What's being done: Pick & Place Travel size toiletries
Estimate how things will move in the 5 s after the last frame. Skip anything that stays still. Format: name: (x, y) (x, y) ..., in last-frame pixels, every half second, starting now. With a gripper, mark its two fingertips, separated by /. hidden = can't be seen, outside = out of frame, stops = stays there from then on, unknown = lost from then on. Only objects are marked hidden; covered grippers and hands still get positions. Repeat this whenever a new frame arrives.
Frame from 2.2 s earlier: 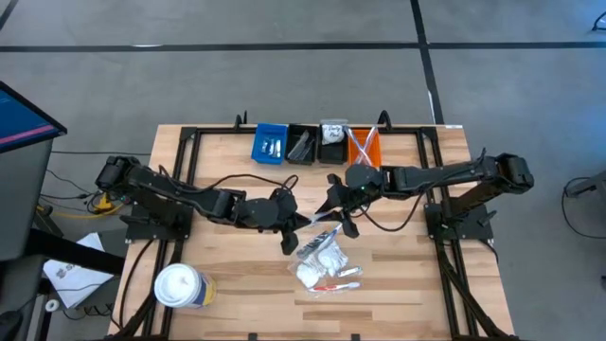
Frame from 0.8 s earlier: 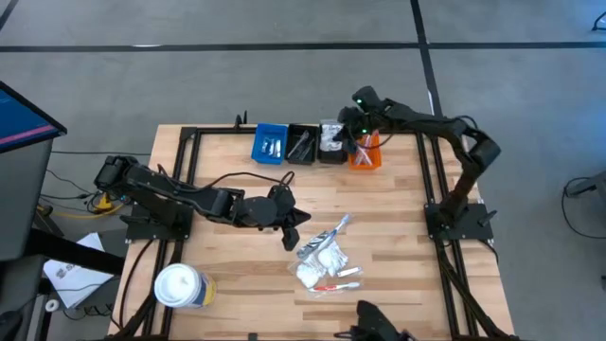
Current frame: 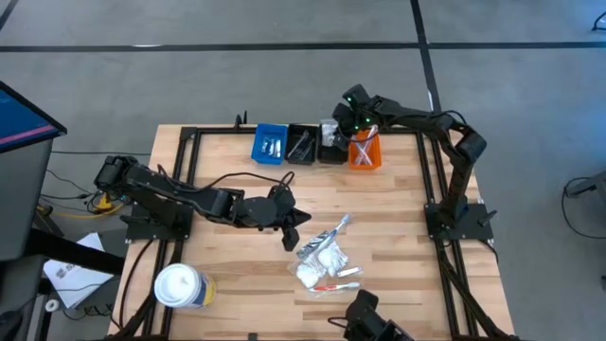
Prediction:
wrapped blue toothbrush: (330, 235) (330, 235) (330, 235) (330, 235) (330, 235) (330, 234) (329, 231) (318, 219) (318, 219) (316, 215) (315, 207)
wrapped black comb: (313, 243) (313, 243) (313, 243) (313, 243) (313, 243) (313, 243) (312, 242) (294, 240) stops
white cotton swab packet: (331, 258) (331, 258) (331, 258) (331, 258) (331, 258) (331, 258) (331, 258) (327, 249) (327, 248) (322, 241) (318, 233)
robot's left gripper: (311, 216)/(311, 216) (311, 216)/(311, 216) (311, 216)/(312, 216) (311, 217)/(311, 217) (316, 235)/(316, 235) (341, 240)/(341, 241) (334, 238)/(334, 238) (326, 215)/(326, 215) (322, 233)/(322, 233) (315, 228)/(315, 228) (315, 204)/(315, 204)
robot's right gripper: (334, 133)/(335, 131) (335, 134)/(338, 126) (337, 123)/(338, 120) (349, 168)/(349, 168) (356, 198)/(356, 198) (367, 183)/(367, 183) (367, 184)/(367, 183) (368, 185)/(368, 185) (365, 185)/(365, 185) stops

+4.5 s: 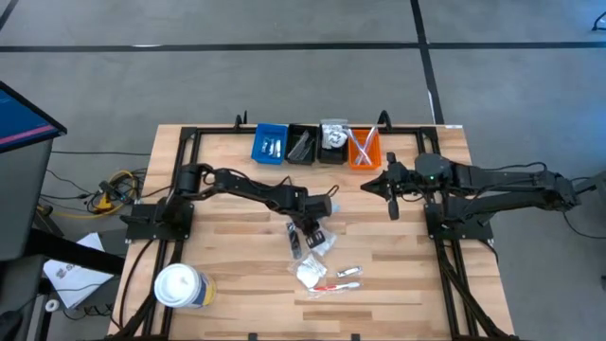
wrapped blue toothbrush: (316, 215) (315, 207) (314, 205) (314, 205) (320, 206) (326, 217) (327, 218) (327, 217) (326, 215) (338, 160) (354, 133)
robot's left gripper: (315, 228)/(315, 228) (315, 204)/(315, 204) (316, 196)/(318, 208) (305, 200)/(309, 212) (310, 205)/(310, 206) (327, 219)/(327, 219) (327, 220)/(327, 220) (327, 219)/(327, 219) (329, 207)/(330, 212) (297, 204)/(299, 214) (294, 202)/(296, 212)
robot's right gripper: (361, 187)/(361, 187) (361, 187)/(361, 187) (361, 188)/(361, 187) (361, 189)/(361, 188) (344, 211)/(344, 203) (338, 221)/(337, 206) (336, 220)/(336, 209) (338, 216)/(338, 215) (335, 215)/(335, 214) (347, 150)/(347, 150) (359, 137)/(359, 137)

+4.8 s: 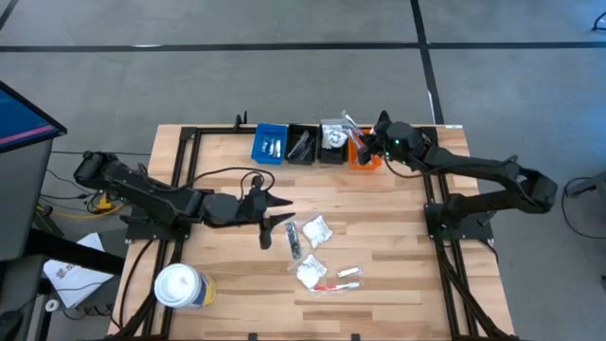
robot's left gripper: (293, 202)/(295, 212) (294, 202)/(296, 211) (294, 202)/(296, 211) (294, 202)/(296, 211) (294, 202)/(296, 211) (294, 202)/(296, 211) (294, 202)/(296, 211) (294, 202)/(296, 211) (295, 205)/(296, 214) (315, 235)/(314, 242) (333, 249)/(333, 254)
robot's right gripper: (359, 137)/(359, 136) (354, 143)/(354, 143) (356, 145)/(357, 145) (355, 145)/(356, 145) (354, 141)/(359, 139) (359, 135)/(363, 133) (347, 142)/(347, 142) (353, 138)/(353, 138) (334, 158)/(334, 158) (344, 193)/(344, 193) (362, 215)/(362, 215)

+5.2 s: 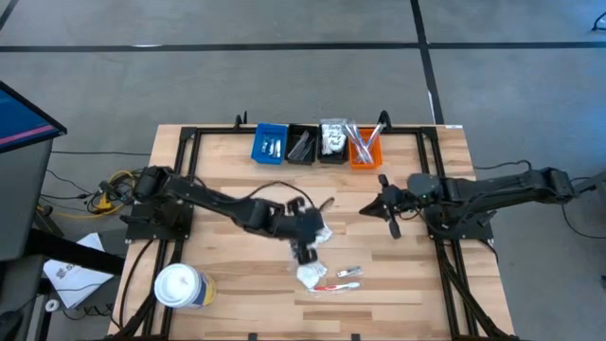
robot's left gripper: (321, 231)/(321, 234) (302, 230)/(302, 230) (299, 226)/(303, 231) (299, 228)/(305, 234) (300, 227)/(306, 233) (301, 226)/(306, 231) (302, 221)/(308, 226) (302, 220)/(308, 225) (305, 216)/(310, 222) (307, 217)/(311, 222) (310, 216)/(314, 221)
robot's right gripper: (360, 213)/(360, 213) (350, 213)/(350, 213) (347, 216)/(347, 216) (347, 208)/(347, 208) stops

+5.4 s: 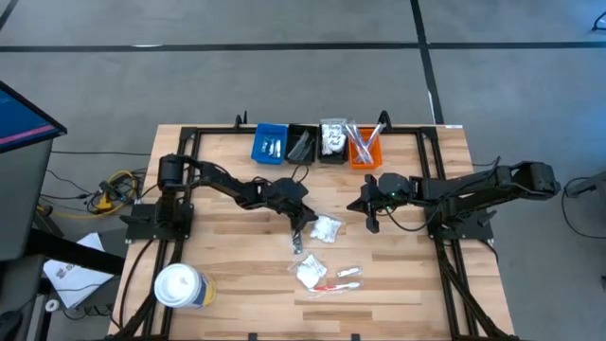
white cotton swab packet: (326, 228) (326, 228) (327, 228) (327, 228) (327, 228) (327, 228) (329, 227) (326, 242) (323, 257) (307, 289) (310, 282)
robot's left gripper: (314, 215)/(318, 220) (316, 213)/(319, 219) (318, 211)/(320, 214) (317, 203)/(321, 209) (321, 207)/(325, 216) (325, 213)/(328, 218) (329, 216)/(329, 216) (323, 230)/(323, 230) (319, 243)/(319, 243) (305, 270)/(305, 270) (303, 272)/(303, 272)
robot's right gripper: (346, 208)/(346, 208) (346, 208)/(346, 208) (346, 208)/(346, 208) (346, 208)/(346, 208) (346, 207)/(346, 207) (346, 208)/(346, 208) (347, 208)/(347, 208) (345, 210)/(345, 210) (344, 230)/(344, 230) (352, 248)/(352, 247) (359, 252)/(359, 252)

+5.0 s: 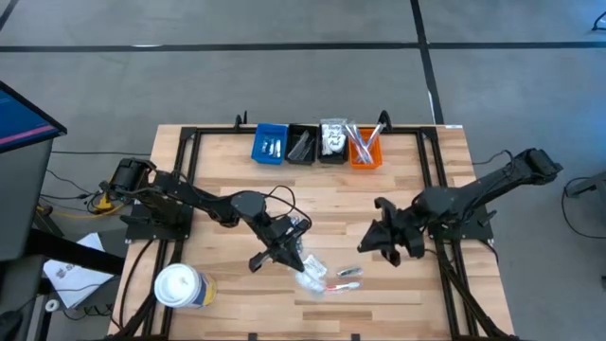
white cotton swab packet: (310, 282) (311, 281) (313, 279) (316, 278) (319, 277) (321, 275) (319, 273) (317, 270) (317, 244) (316, 218) (315, 197)
robot's left gripper: (303, 272)/(303, 272) (304, 272)/(304, 272) (306, 271)/(306, 271) (306, 271)/(306, 271) (311, 265)/(311, 265) (314, 260)/(314, 260) (315, 259)/(314, 259) (323, 244)/(320, 248) (318, 221)/(314, 235) (310, 211)/(311, 226) (304, 202)/(308, 216)
robot's right gripper: (359, 252)/(359, 252) (370, 267)/(370, 267) (339, 253)/(339, 251) (317, 258)/(315, 260) (317, 262)/(316, 265) (320, 264)/(318, 268) (320, 266)/(319, 268) (320, 262)/(320, 262) (322, 254)/(322, 254) (316, 225)/(316, 225) (326, 186)/(326, 186)

